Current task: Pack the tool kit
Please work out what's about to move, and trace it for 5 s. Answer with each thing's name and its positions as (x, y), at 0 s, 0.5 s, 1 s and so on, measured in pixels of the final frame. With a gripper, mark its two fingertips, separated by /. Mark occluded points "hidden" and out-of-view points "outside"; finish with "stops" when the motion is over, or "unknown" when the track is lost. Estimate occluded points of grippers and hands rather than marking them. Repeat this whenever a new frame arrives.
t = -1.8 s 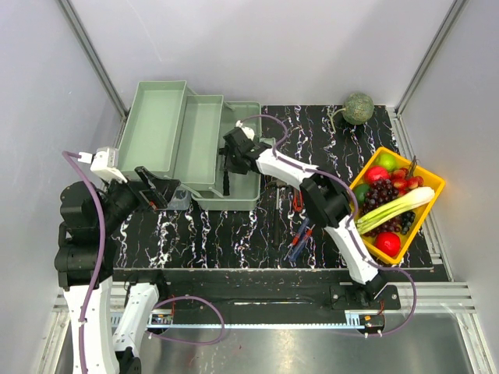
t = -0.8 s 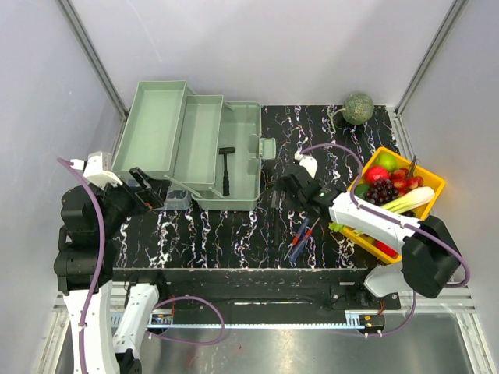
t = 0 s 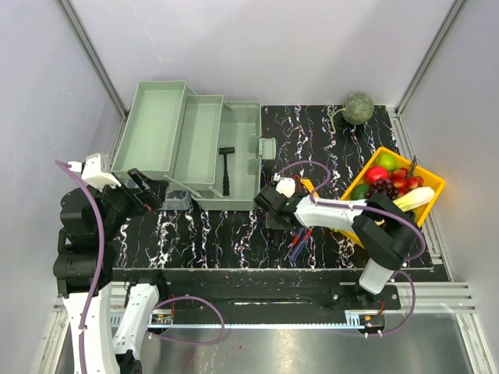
claw hammer: (277, 214) (277, 213) (279, 209) (279, 200) (275, 175) (249, 160) (236, 156) (236, 157) (237, 160) (239, 163) (239, 164)
robot's left gripper: (139, 188)/(166, 180) (144, 187)/(169, 180) (153, 187)/(176, 181) (166, 188)/(186, 183) (166, 186)/(186, 182) (160, 183)/(182, 180) (159, 184)/(181, 182) (158, 183)/(181, 182) (158, 184)/(181, 182) (158, 184)/(181, 182) (167, 185)/(188, 185)
robot's right gripper: (273, 223)/(282, 223) (278, 223)/(278, 223) (279, 223)/(279, 223) (283, 215)/(283, 215) (285, 197)/(285, 197) (248, 169)/(248, 169) (239, 163)/(239, 163) (240, 170)/(240, 170) (240, 165)/(242, 165) (234, 154)/(249, 155) (283, 183)/(301, 186)

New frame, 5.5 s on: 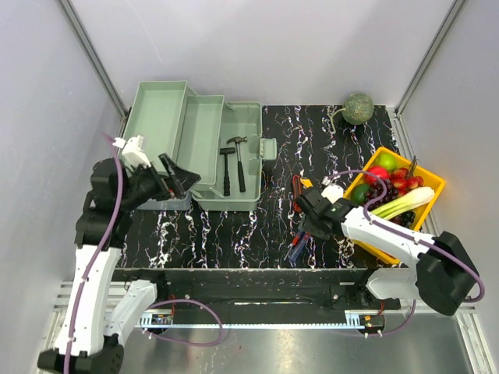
blue and red screwdriver: (304, 240) (304, 236) (302, 230) (303, 219) (306, 207) (279, 187) (227, 159) (203, 155) stops
blue and red screwdriver: (297, 237) (295, 235) (291, 232) stops
robot's left gripper: (179, 179)/(199, 175) (209, 185)/(232, 187) (230, 208)/(254, 215) (264, 217)/(286, 225) (294, 220)/(304, 225) (282, 210)/(286, 212) (213, 157)/(218, 157) (197, 160)/(203, 160) (197, 157)/(213, 158) (193, 152)/(212, 153) (206, 172)/(223, 174)
robot's right gripper: (305, 227)/(317, 231) (306, 236)/(314, 239) (306, 234)/(306, 234) (306, 212)/(306, 212) (305, 206)/(305, 206) (300, 208)/(320, 212) (308, 217)/(328, 223) (306, 221)/(326, 228) (305, 224)/(324, 233) (292, 214)/(307, 223) (293, 220)/(303, 227)

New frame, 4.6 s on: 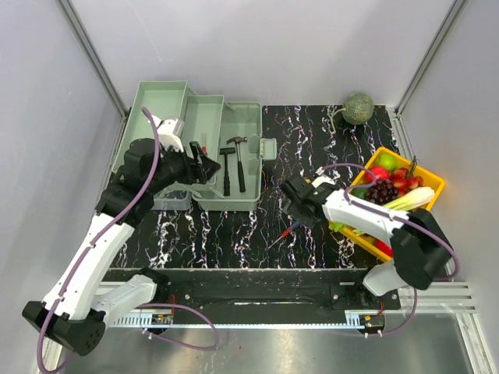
blue and red screwdriver: (288, 231) (288, 231) (289, 219) (290, 206) (282, 204) (273, 199) (245, 181) (201, 153) (195, 152) (196, 154) (198, 156)
robot's left gripper: (200, 162)/(218, 164) (206, 172)/(223, 174) (210, 175)/(226, 178) (247, 195)/(260, 202) (277, 204)/(289, 211) (282, 203)/(285, 204) (237, 173)/(241, 174) (196, 151)/(201, 151) (188, 154)/(194, 155) (186, 154)/(196, 156) (180, 133)/(205, 136)
robot's right gripper: (290, 213)/(303, 221) (293, 222)/(303, 229) (299, 224)/(299, 224) (298, 195)/(298, 195) (285, 189)/(285, 189) (274, 184)/(289, 191) (288, 188)/(307, 196) (290, 200)/(310, 208) (288, 203)/(309, 211) (290, 203)/(312, 212) (289, 199)/(314, 205)

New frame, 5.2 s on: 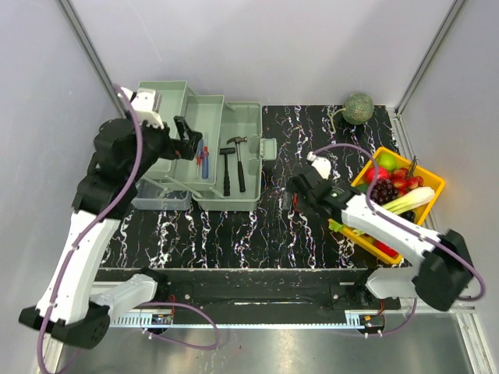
red utility knife: (297, 193) (297, 193) (297, 193) (298, 192) (295, 184) (292, 185) (286, 185) (248, 170) (158, 142) (145, 142) (158, 139)
robot's left gripper: (171, 128)/(201, 132) (186, 153)/(212, 159) (183, 155)/(209, 161) (199, 161)/(221, 166) (257, 169)/(276, 175) (277, 170)/(293, 173) (290, 169)/(292, 169) (252, 145)/(255, 146) (143, 118)/(147, 117) (134, 125)/(137, 124) (152, 120)/(156, 119)
robot's right gripper: (289, 202)/(315, 206) (290, 202)/(310, 203) (296, 198)/(305, 199) (297, 196)/(306, 197) (291, 191)/(299, 192) (288, 194)/(294, 194) (286, 195)/(293, 195) (294, 188)/(315, 191) (297, 194)/(319, 198) (296, 195)/(318, 201) (295, 197)/(317, 203)

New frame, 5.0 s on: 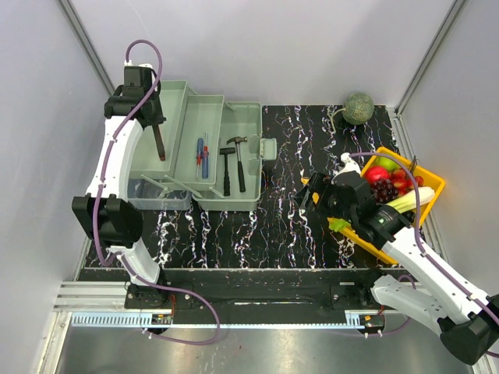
yellow utility knife: (313, 194) (313, 194) (313, 194) (313, 194) (313, 194) (313, 193) (305, 187) (289, 180) (286, 178) (283, 176) (245, 159)
robot's left gripper: (151, 120)/(155, 120) (158, 122)/(168, 120) (153, 127)/(169, 124) (150, 121)/(177, 115) (177, 138)/(198, 137) (187, 139)/(204, 138) (212, 145)/(227, 145) (267, 164)/(282, 167) (285, 163)/(294, 168) (293, 164)/(295, 165) (269, 144)/(270, 145)
robot's right gripper: (295, 197)/(317, 203) (295, 198)/(317, 204) (295, 198)/(317, 204) (298, 190)/(323, 192) (306, 197)/(327, 198) (313, 198)/(318, 198) (304, 194)/(308, 195) (288, 186)/(290, 187) (285, 187)/(286, 187) (285, 186)/(286, 186) (287, 181)/(298, 184)

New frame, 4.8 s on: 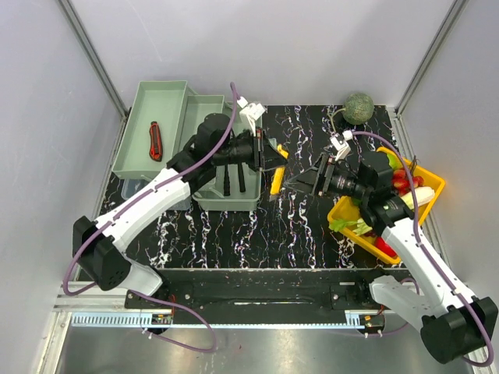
yellow utility knife: (278, 172) (176, 131) hidden hidden (144, 138) (144, 138) (144, 138) (144, 138) (144, 138) (145, 138) (148, 136)
robot's left gripper: (286, 159)/(287, 159) (176, 120)/(178, 120) (136, 119)/(138, 119) (132, 124)/(136, 124) (124, 120)/(147, 120) (81, 130)/(102, 117) (103, 145)/(107, 141) (123, 154)/(129, 149) (129, 159)/(135, 154) (136, 160)/(141, 157) (138, 158)/(138, 158)
robot's right gripper: (285, 183)/(293, 185) (291, 185)/(305, 189) (290, 190)/(305, 196) (288, 191)/(303, 198) (288, 191)/(303, 198) (291, 194)/(306, 200) (290, 199)/(305, 205) (290, 198)/(304, 204) (289, 198)/(304, 205) (287, 198)/(302, 206) (282, 199)/(295, 208)

